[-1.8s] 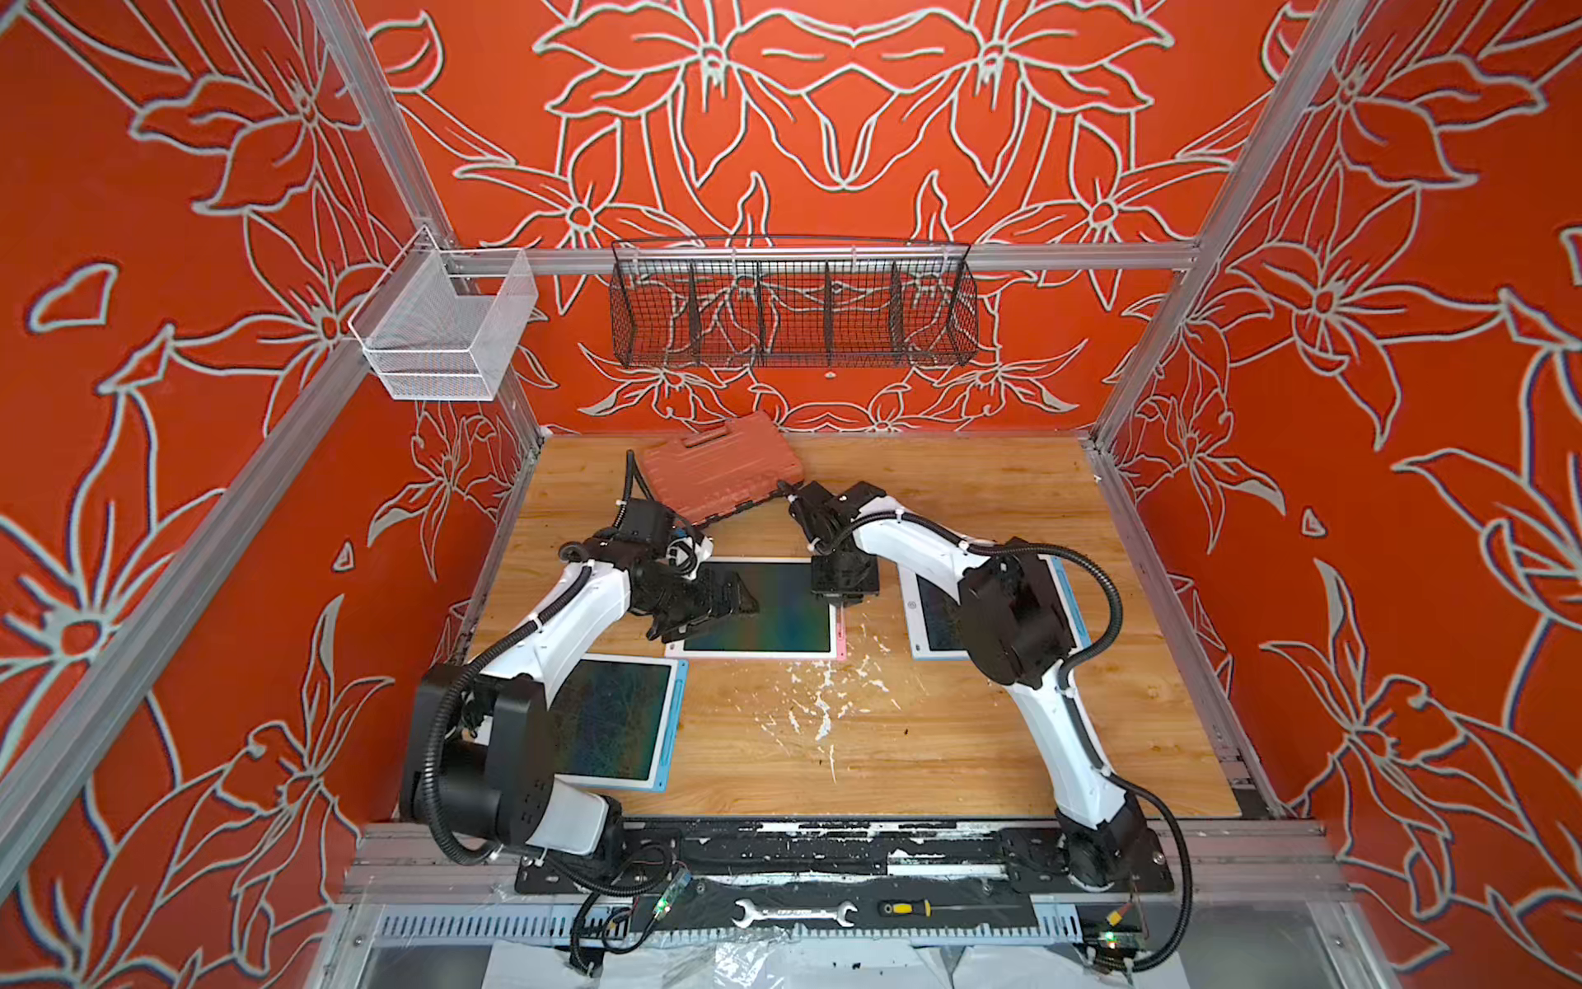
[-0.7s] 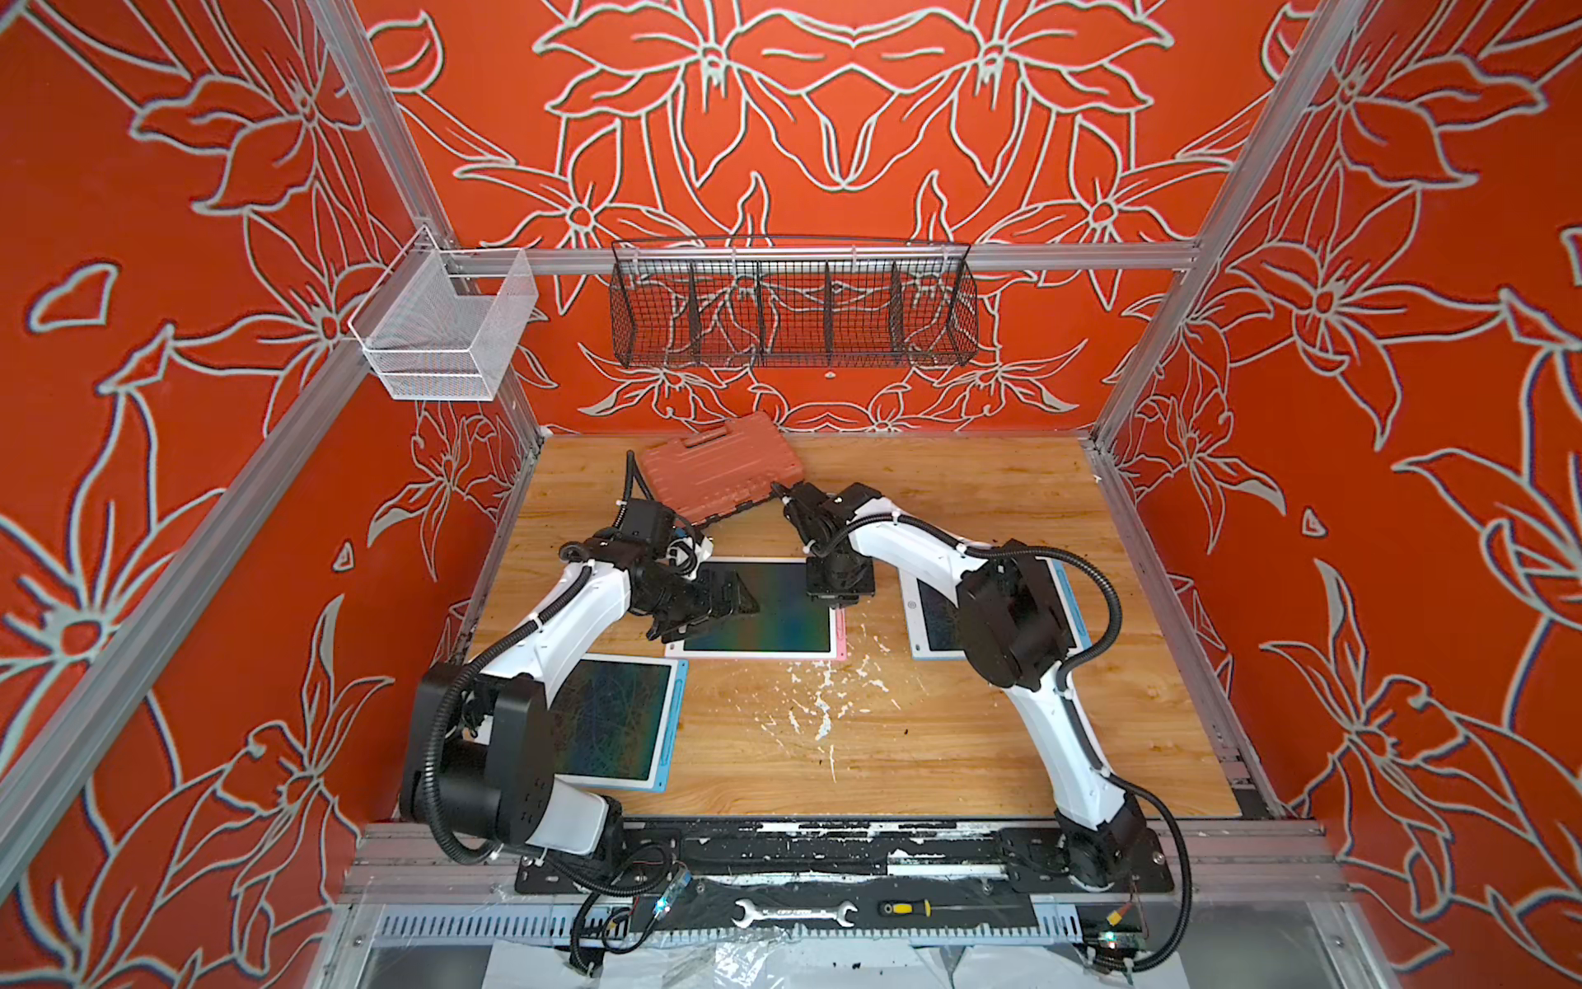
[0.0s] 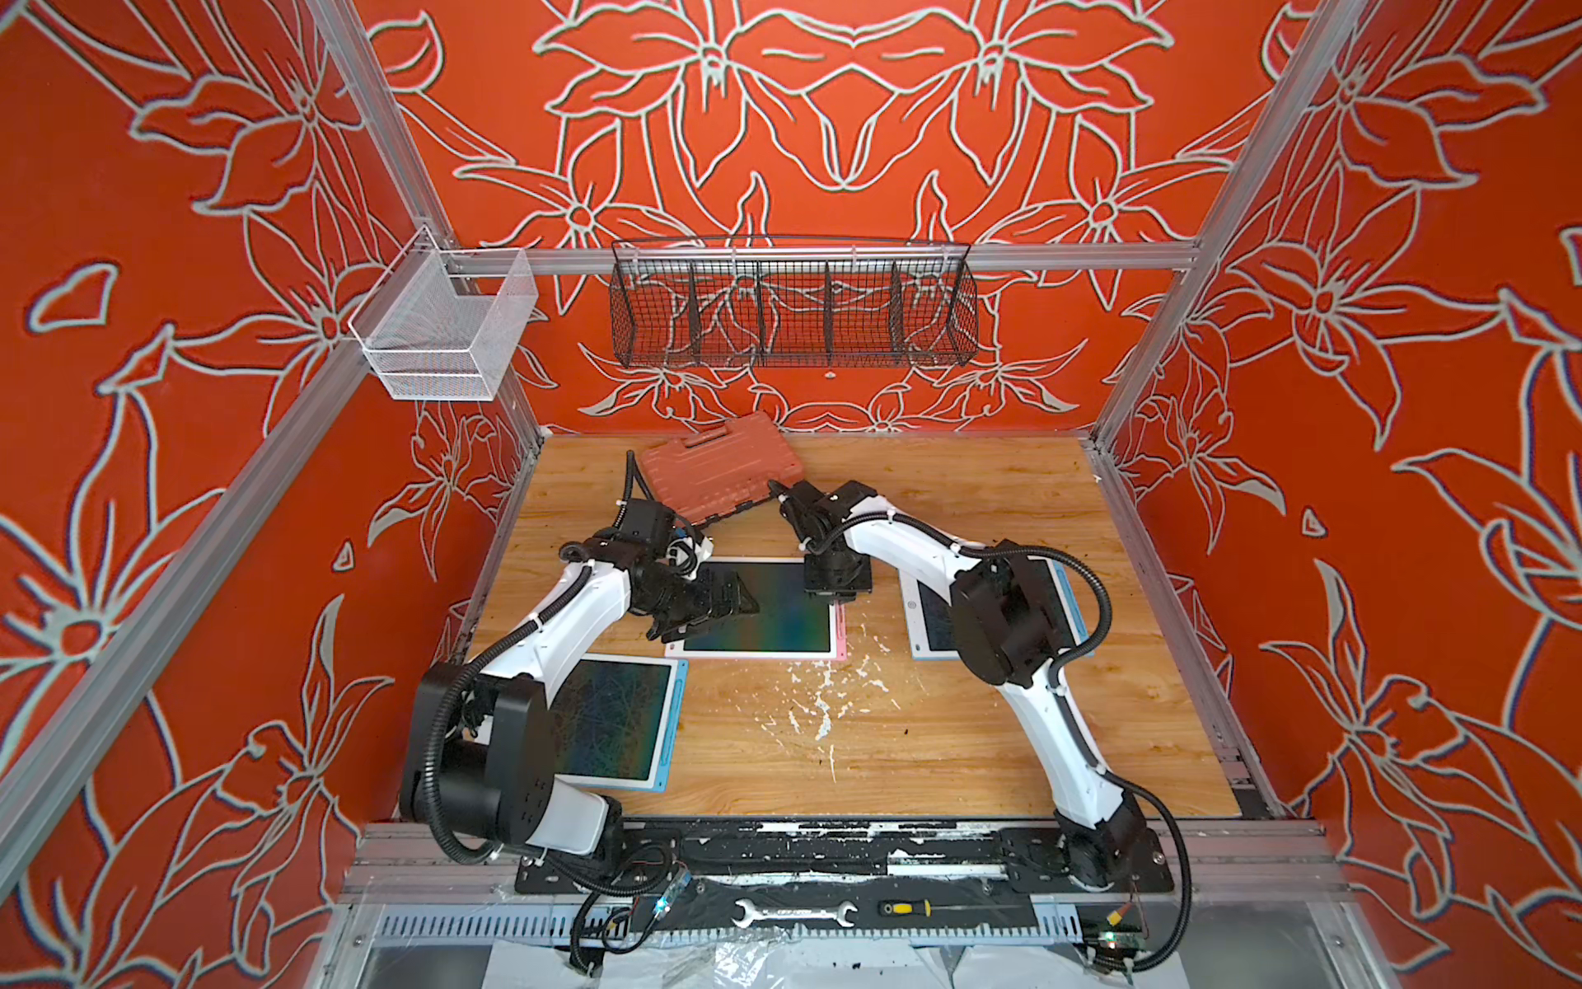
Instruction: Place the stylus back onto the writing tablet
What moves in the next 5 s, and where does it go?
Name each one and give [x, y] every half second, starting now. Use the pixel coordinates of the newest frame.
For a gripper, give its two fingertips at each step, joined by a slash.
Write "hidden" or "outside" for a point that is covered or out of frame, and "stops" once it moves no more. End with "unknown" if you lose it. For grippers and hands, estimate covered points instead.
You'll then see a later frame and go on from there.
left gripper: [672, 638]/[756, 608] [672, 638]/[756, 608] [672, 638]/[756, 608] [672, 638]/[756, 608] [672, 638]/[756, 608] [672, 638]/[756, 608] [672, 638]/[756, 608] [672, 638]/[756, 608] [672, 633]/[756, 602] [667, 621]/[748, 587] [659, 605]/[734, 570]
right gripper: [831, 601]/[843, 603] [831, 601]/[843, 603] [831, 601]/[843, 603] [831, 601]/[843, 603] [831, 601]/[843, 603] [831, 601]/[843, 603] [830, 600]/[842, 602] [828, 594]/[842, 596] [830, 584]/[855, 586] [828, 579]/[868, 582] [825, 576]/[875, 582]

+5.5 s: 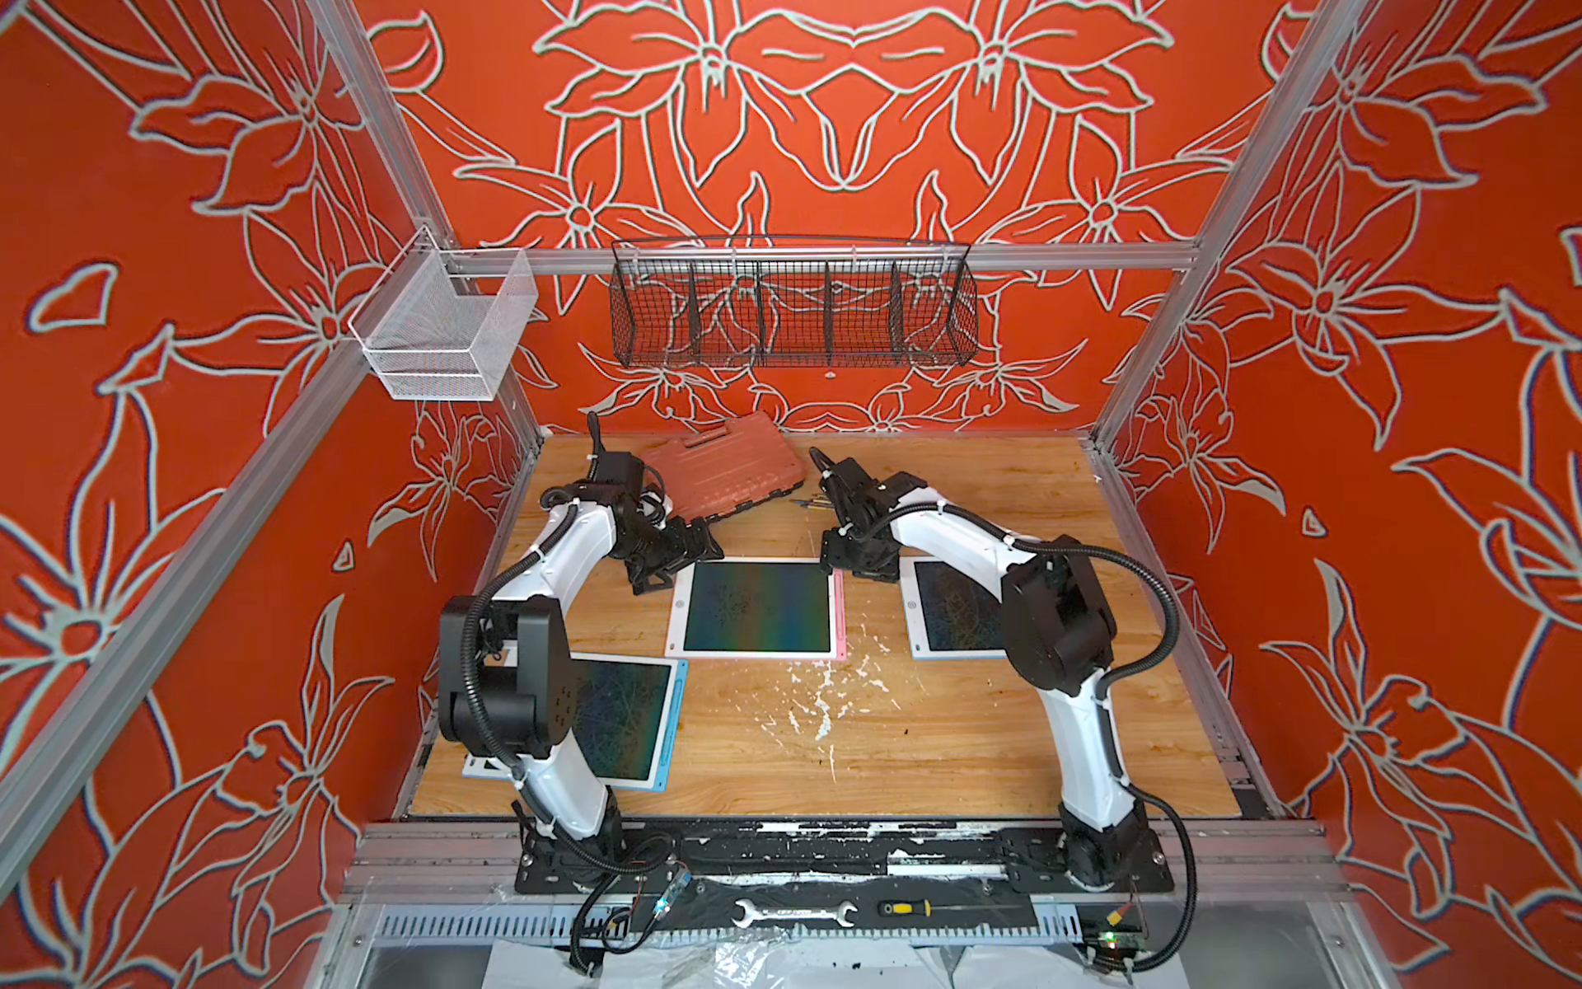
left gripper: [650, 591]/[722, 554] [649, 594]/[723, 555] [647, 597]/[724, 557] [644, 601]/[722, 561] [643, 606]/[719, 564] [641, 606]/[719, 564] [640, 606]/[721, 565] [662, 609]/[745, 574] [700, 615]/[783, 586] [746, 612]/[827, 588] [794, 608]/[872, 586]
right gripper: [823, 569]/[882, 579] [816, 569]/[877, 584] [811, 573]/[871, 592] [802, 571]/[862, 592] [794, 571]/[853, 593] [792, 571]/[851, 595] [781, 571]/[840, 596] [796, 565]/[857, 588] [833, 556]/[897, 574] [898, 575]/[950, 593] [970, 602]/[1006, 620]

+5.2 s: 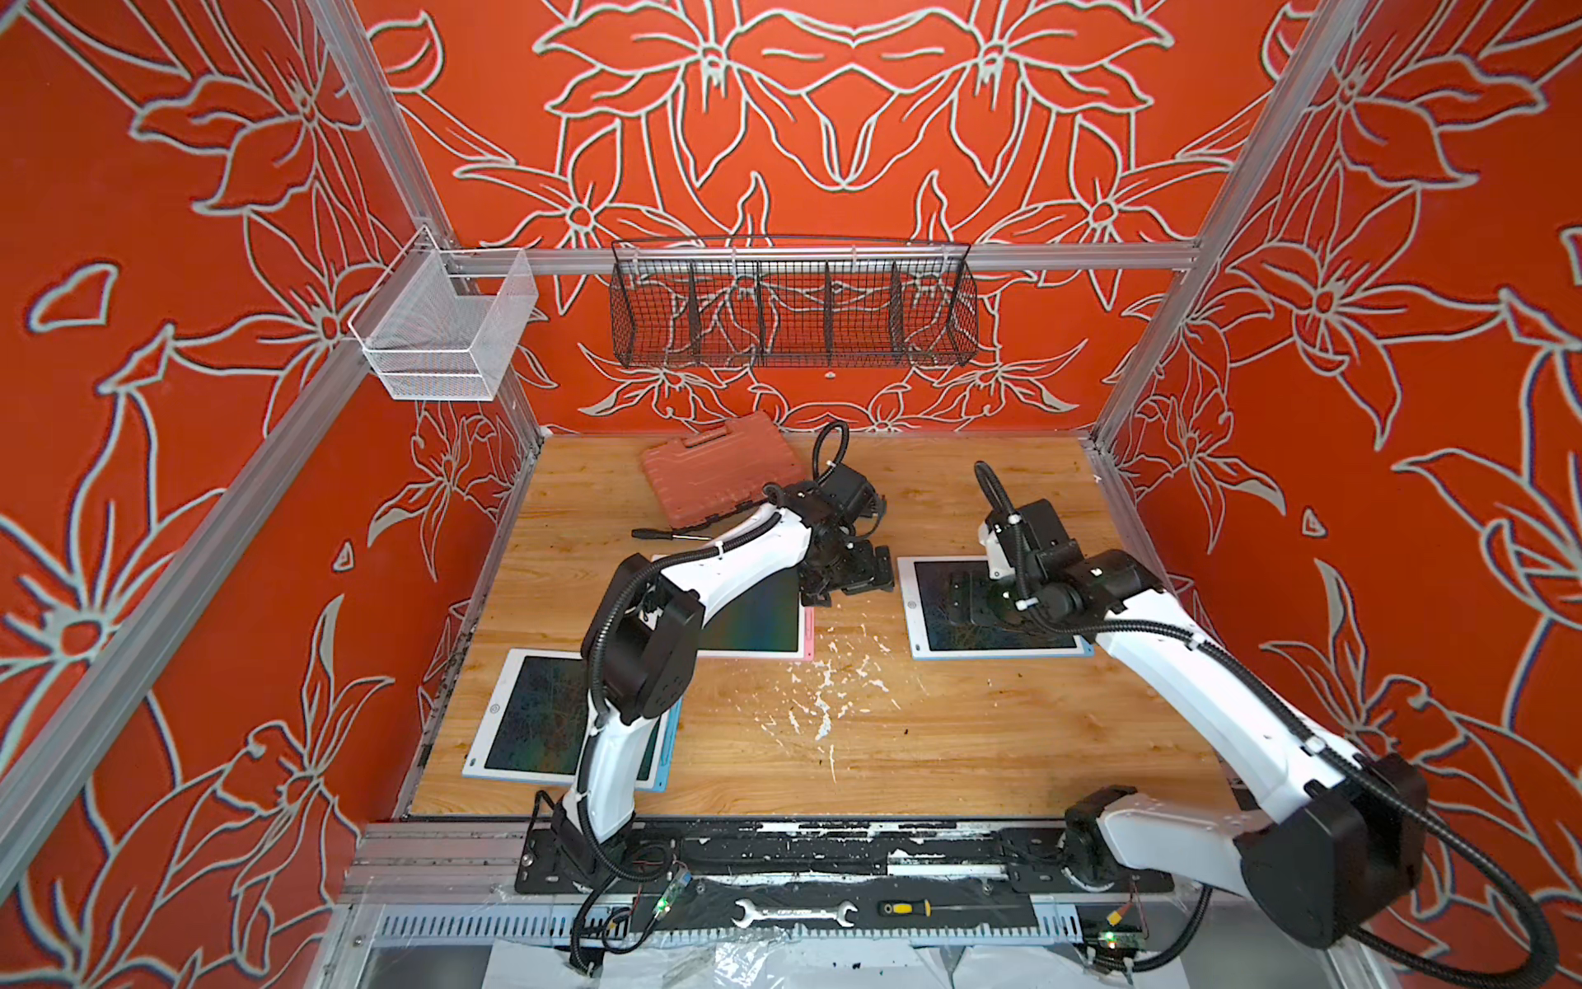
pink-edged writing tablet: [727, 608] [727, 608] [727, 608] [727, 608] [726, 608] [718, 605] [699, 603] [683, 603] [665, 603] [647, 603] [631, 603]
left gripper: [813, 606]/[890, 586] [819, 608]/[895, 588] [820, 609]/[896, 589] [818, 611]/[895, 591] [812, 611]/[888, 593] [801, 611]/[878, 591] [780, 614]/[857, 591] [763, 617]/[842, 593] [746, 620]/[824, 595] [727, 624]/[806, 598] [712, 626]/[791, 598]

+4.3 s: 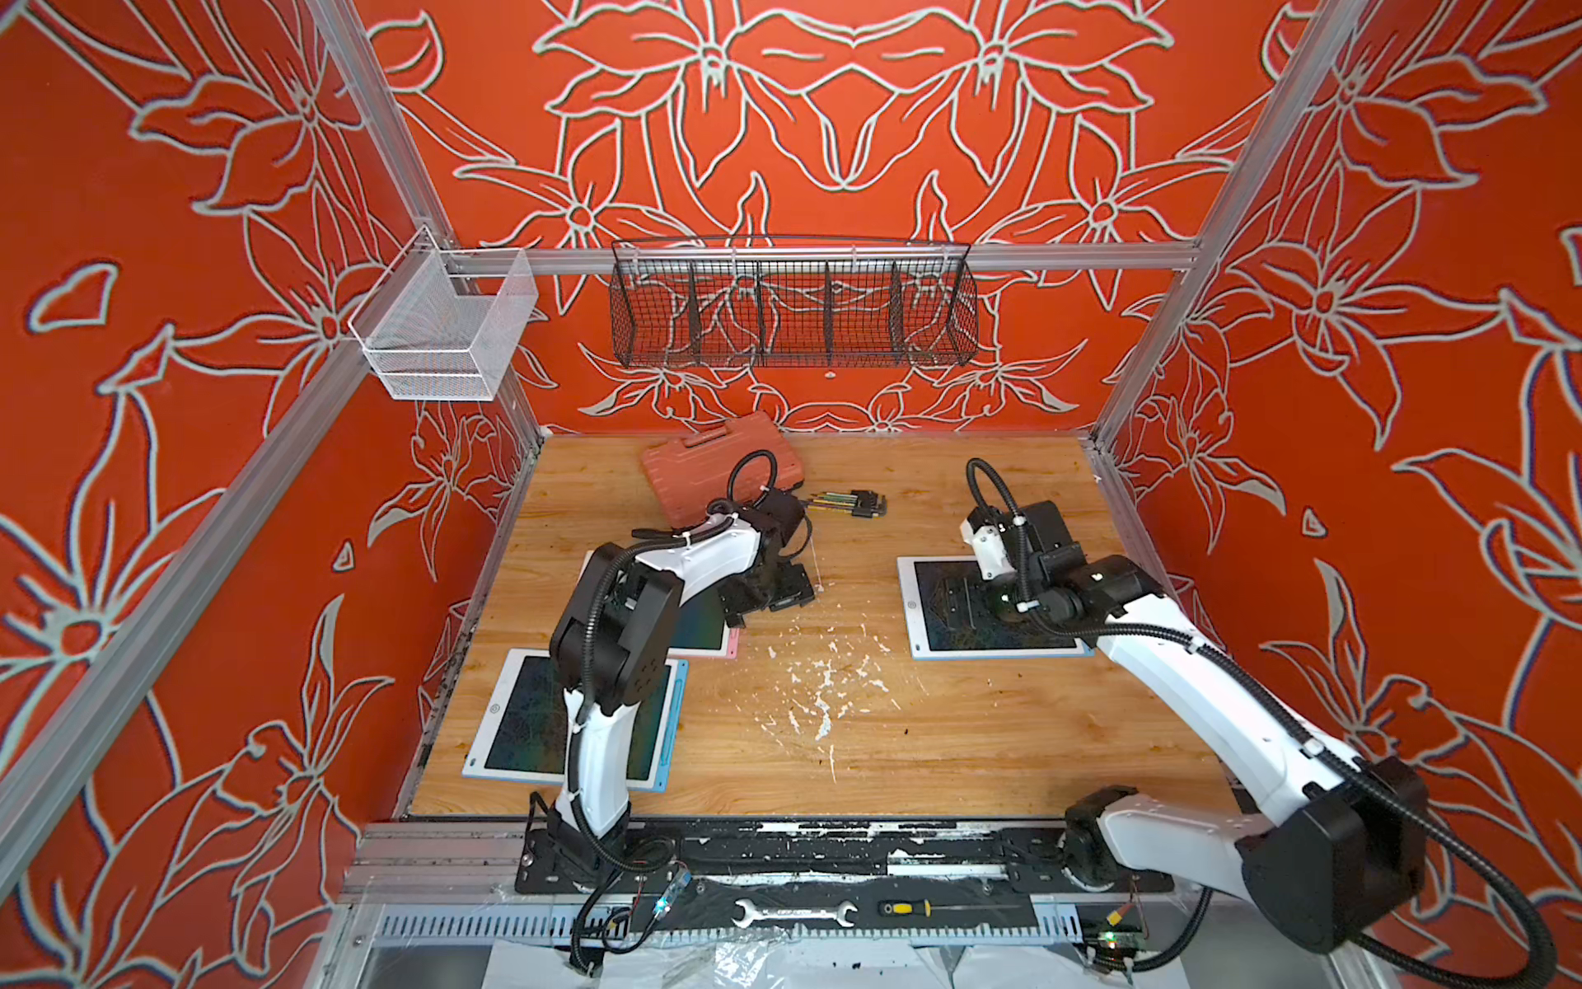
pink-edged writing tablet: [655, 603] [635, 603] [625, 603] stops
left gripper: [734, 623]/[813, 598] [717, 626]/[796, 598] [706, 627]/[785, 597] [695, 628]/[774, 596] [696, 628]/[777, 598] [718, 624]/[798, 600] [731, 611]/[810, 592] [703, 615]/[773, 596] [658, 635]/[714, 620] [614, 646]/[670, 638] [598, 644]/[650, 643]
right gripper: [986, 608]/[1021, 630] [986, 608]/[1021, 630] [986, 608]/[1021, 630] [986, 608]/[1021, 630] [986, 608]/[1021, 630] [985, 608]/[1021, 630] [981, 607]/[1021, 628] [977, 604]/[1019, 621] [985, 605]/[1025, 616] [1031, 621]/[1064, 629] [1031, 629]/[1065, 636]

